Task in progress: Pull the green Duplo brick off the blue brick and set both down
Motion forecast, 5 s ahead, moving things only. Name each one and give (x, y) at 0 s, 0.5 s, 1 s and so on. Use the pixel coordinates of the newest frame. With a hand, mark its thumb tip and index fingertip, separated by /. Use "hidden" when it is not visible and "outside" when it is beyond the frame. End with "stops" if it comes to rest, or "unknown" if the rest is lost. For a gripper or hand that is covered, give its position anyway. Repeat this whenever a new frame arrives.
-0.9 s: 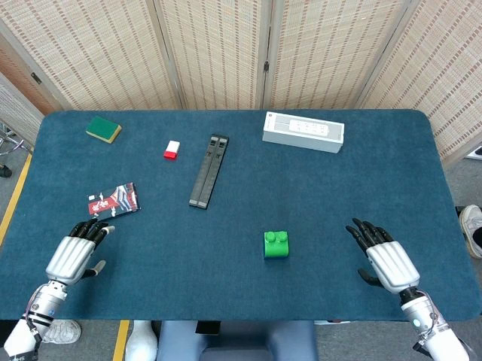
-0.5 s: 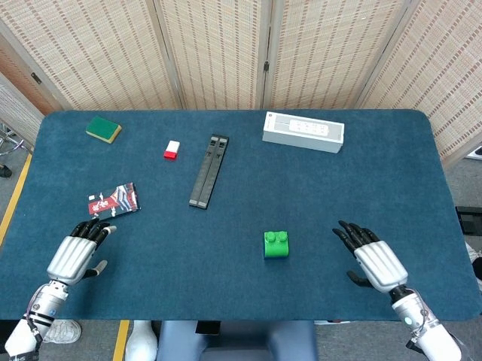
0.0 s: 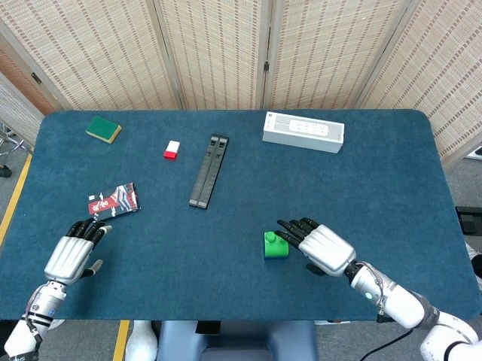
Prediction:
green Duplo brick: (276, 244) (276, 244) (276, 244) (276, 244) (274, 245) (268, 244) (260, 243) (244, 240) (221, 238) (211, 241) (213, 241)
blue Duplo brick: (276, 250) (276, 250) (276, 250) (276, 250) (273, 250) hidden hidden (228, 244) (217, 244) (209, 245) (210, 248)
left robot hand: (101, 261)/(111, 227) (100, 259)/(108, 226) (97, 258)/(105, 224) (95, 256)/(102, 223) (95, 256)/(102, 223) (99, 257)/(107, 223) (103, 258)/(111, 224) (111, 257)/(118, 222) (137, 261)/(145, 225) (154, 265)/(165, 225) (166, 270)/(185, 231)
right robot hand: (307, 265)/(275, 232) (310, 262)/(273, 238) (294, 261)/(258, 240) (287, 254)/(252, 235) (285, 254)/(259, 239) (279, 252)/(253, 236) (272, 251)/(246, 233) (256, 249)/(231, 229) (233, 247)/(207, 226) (224, 249)/(196, 228) (226, 250)/(199, 229)

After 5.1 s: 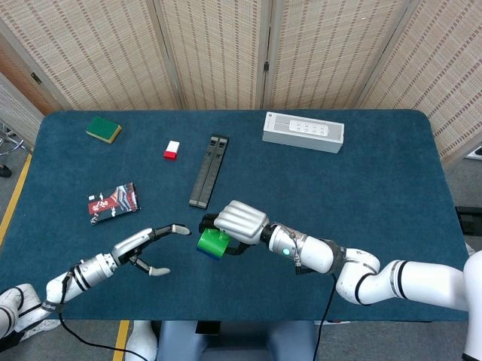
green Duplo brick: (214, 241) (209, 249) (206, 251) (205, 250) (205, 249) (204, 246) (202, 241) (203, 232) (256, 232) (287, 240) (299, 237)
blue Duplo brick: (211, 249) (205, 258) (201, 261) (199, 261) (199, 261) (199, 260) (199, 257) (197, 250) (163, 216) (135, 217) (123, 218)
left robot hand: (169, 271)/(190, 232) (180, 259)/(199, 223) (184, 270)/(205, 229) (186, 268)/(206, 228) (188, 266)/(207, 228) (189, 265)/(205, 232) (190, 264)/(202, 235) (185, 257)/(197, 229) (152, 229)/(160, 201) (125, 231)/(131, 201) (113, 234)/(116, 198)
right robot hand: (227, 250)/(200, 229) (222, 259)/(195, 237) (220, 260)/(193, 238) (219, 259)/(192, 237) (219, 258)/(193, 236) (218, 255)/(191, 233) (215, 250)/(188, 227) (215, 241)/(190, 218) (267, 241)/(244, 219) (299, 250)/(276, 227) (314, 248)/(292, 220)

